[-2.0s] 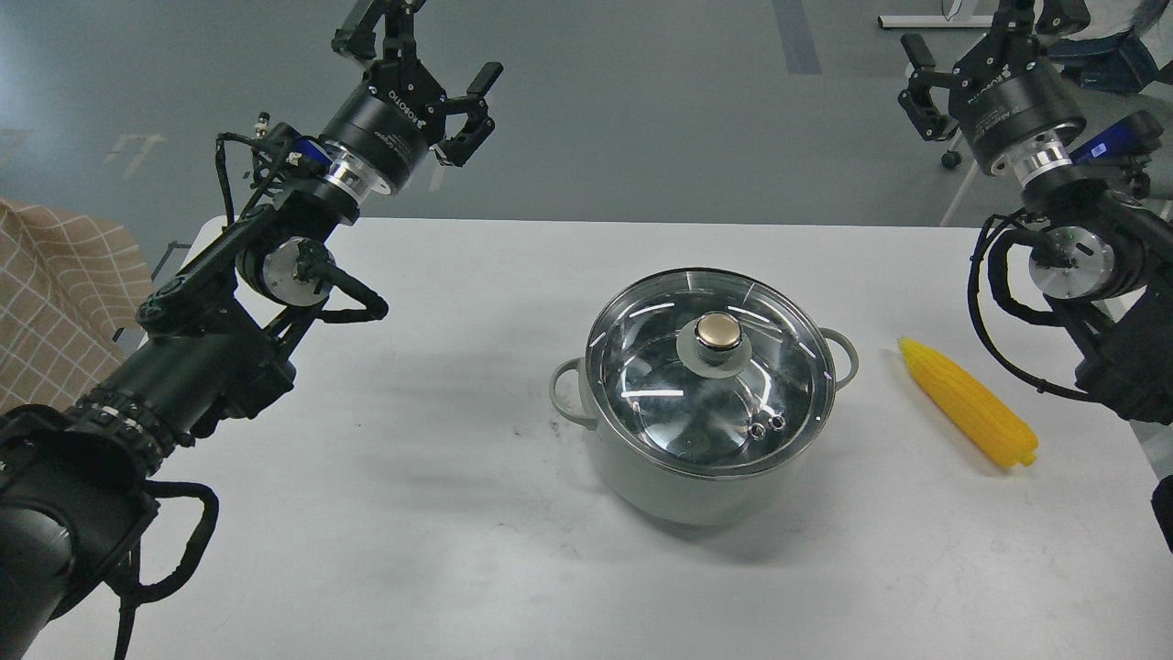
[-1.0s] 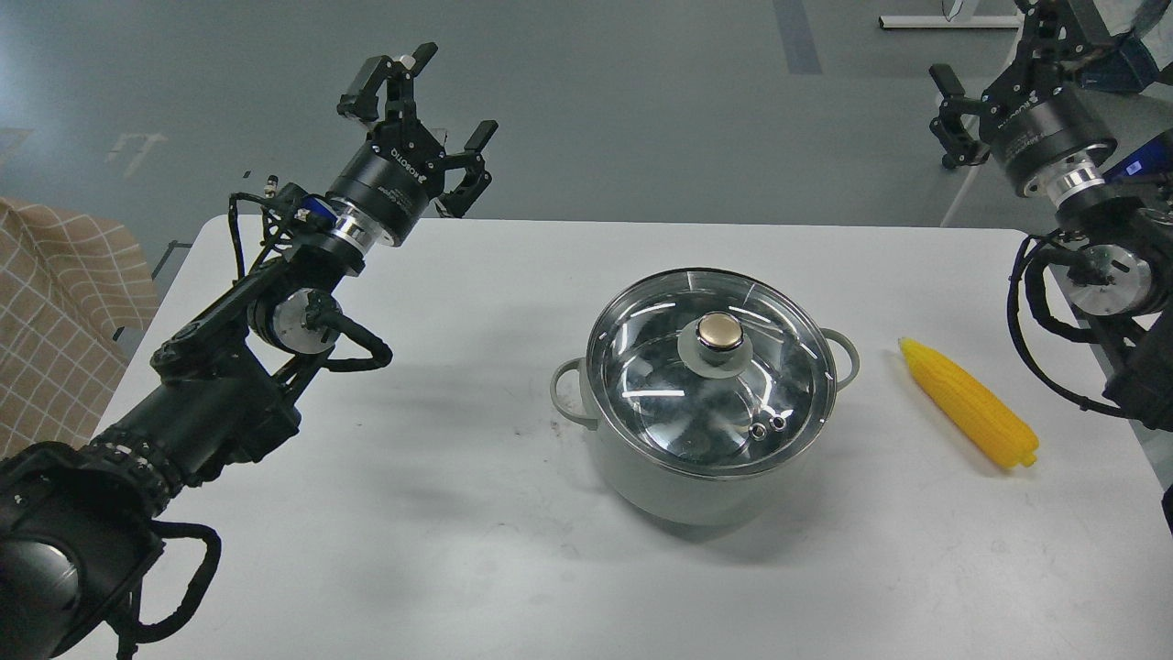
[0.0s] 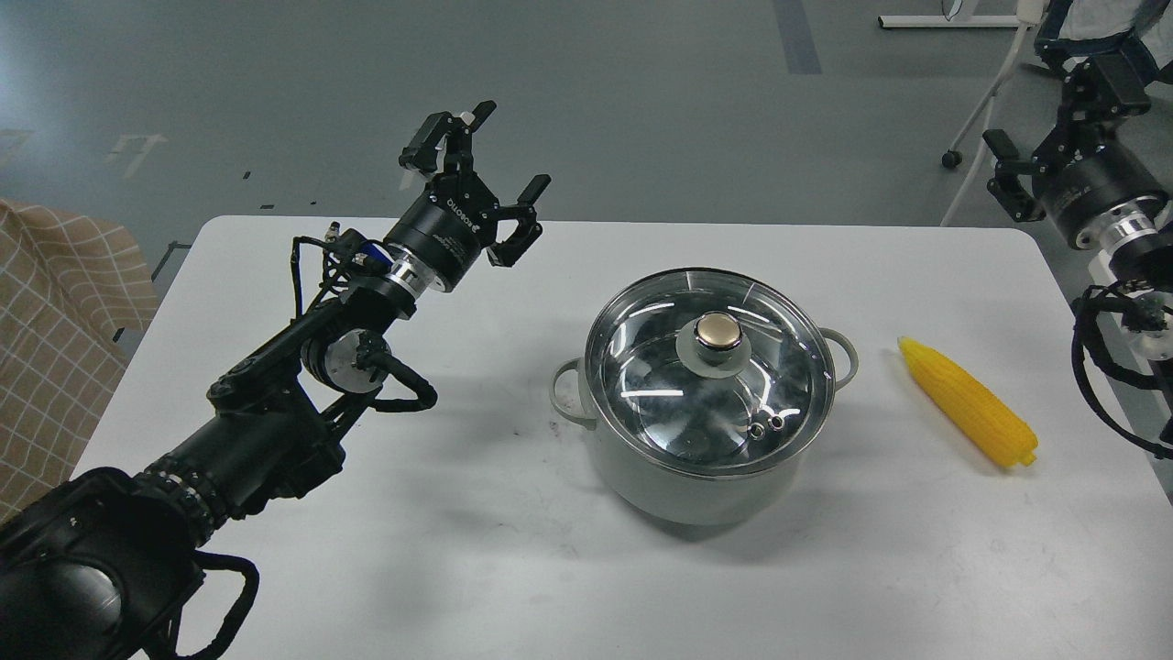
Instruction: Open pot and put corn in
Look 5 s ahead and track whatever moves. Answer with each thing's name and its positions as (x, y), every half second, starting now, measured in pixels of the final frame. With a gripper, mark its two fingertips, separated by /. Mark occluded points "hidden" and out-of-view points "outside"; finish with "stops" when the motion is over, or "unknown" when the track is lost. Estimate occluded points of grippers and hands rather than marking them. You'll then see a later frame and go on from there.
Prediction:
glass pot lid: (709, 372) (709, 372) (709, 372) (709, 372) (709, 372) (709, 372) (709, 372) (709, 372) (737, 352) (579, 267) (440, 291)
robot's left gripper: (492, 108)/(544, 175) (492, 99)/(545, 165) (403, 83)/(459, 151) outside/(458, 12) (804, 179)/(748, 114) (779, 328)/(742, 248) (758, 363)/(725, 293) (748, 354)/(730, 320) (770, 320)/(766, 310) (612, 207)/(607, 196) (444, 267)/(438, 258)
robot's right gripper: (1057, 62)/(999, 137) (1086, 69)/(1022, 144) (1099, 61)/(1031, 137) (1041, 86)/(979, 158) (1079, 81)/(1005, 153) (1090, 100)/(1013, 171) (1086, 101)/(1009, 172) (1081, 110)/(1005, 180) stops

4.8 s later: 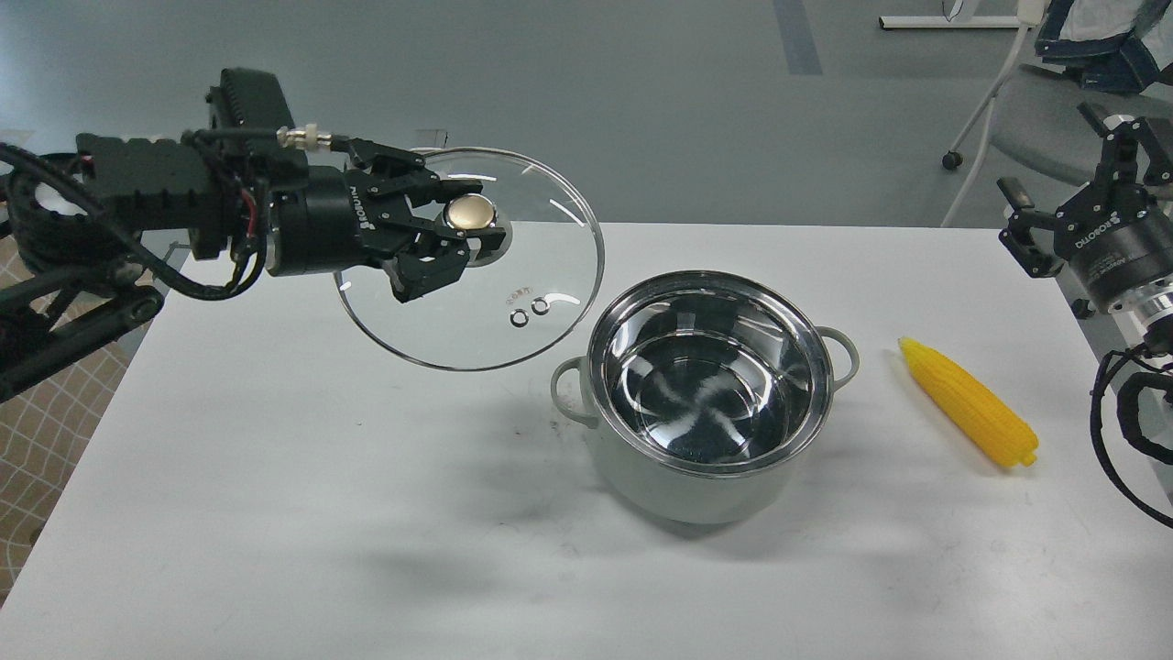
glass pot lid: (469, 259) (411, 325) (371, 373) (369, 393) (376, 404) (377, 407) (377, 410) stops
robot's left gripper: (491, 226)/(486, 216) (399, 279)/(392, 271) (389, 341)/(381, 332) (382, 371)/(370, 357) (398, 388)/(370, 357) (399, 401)/(355, 354) (390, 385)/(378, 373) (396, 400)/(357, 359) (405, 361)/(361, 316) outside/(357, 32) outside
robot's right gripper: (1085, 112)/(1008, 182) (1079, 121)/(1003, 190) (1078, 125)/(1002, 193) (1077, 134)/(1001, 201) (1071, 136)/(996, 203) (1071, 138)/(996, 205) (1069, 140)/(995, 206) (1069, 140)/(994, 207) (1069, 142)/(995, 209) (1132, 49)/(1077, 130) (1049, 222)/(1112, 230)

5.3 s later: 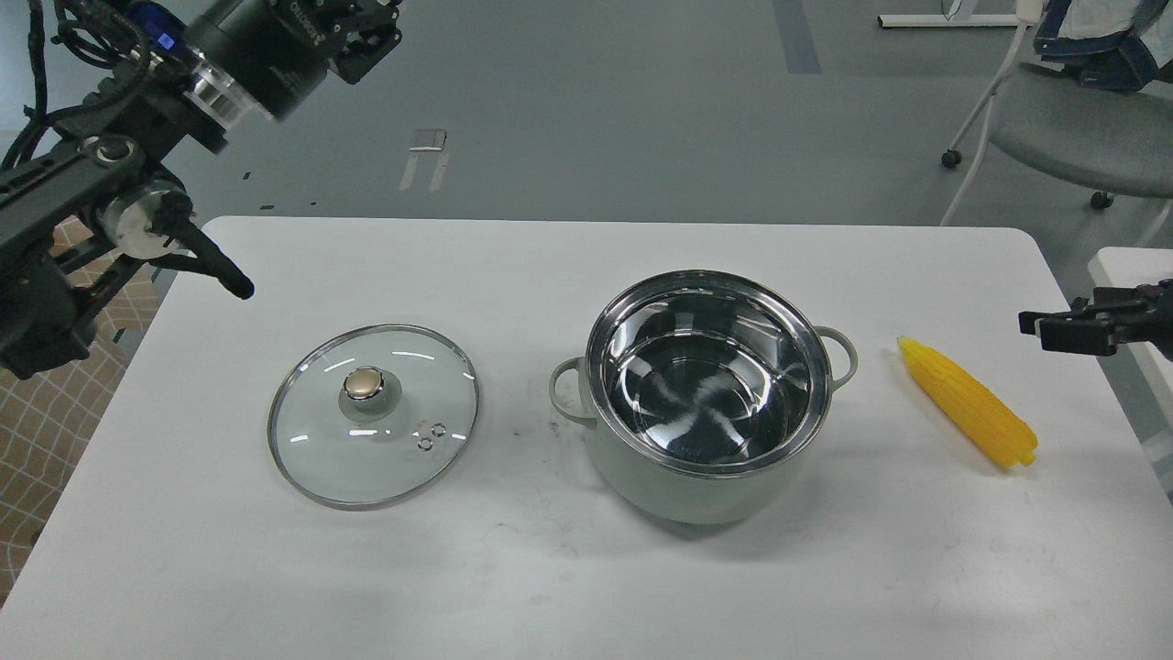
yellow corn cob: (970, 403) (970, 403) (971, 400) (968, 334) (922, 228) (825, 294) (728, 360) (709, 391) (707, 403) stops
robot's left gripper: outside outside outside outside outside outside outside outside outside outside outside/(432, 64)
robot's right gripper: (1027, 329)/(1097, 309) (959, 395)/(1017, 365) (950, 399)/(963, 392) (961, 341)/(961, 341) (862, 191)/(862, 191) (710, 310)/(712, 306) (705, 375)/(719, 345) (688, 387)/(715, 333) (660, 248)/(711, 203) outside/(833, 4) outside/(881, 70)

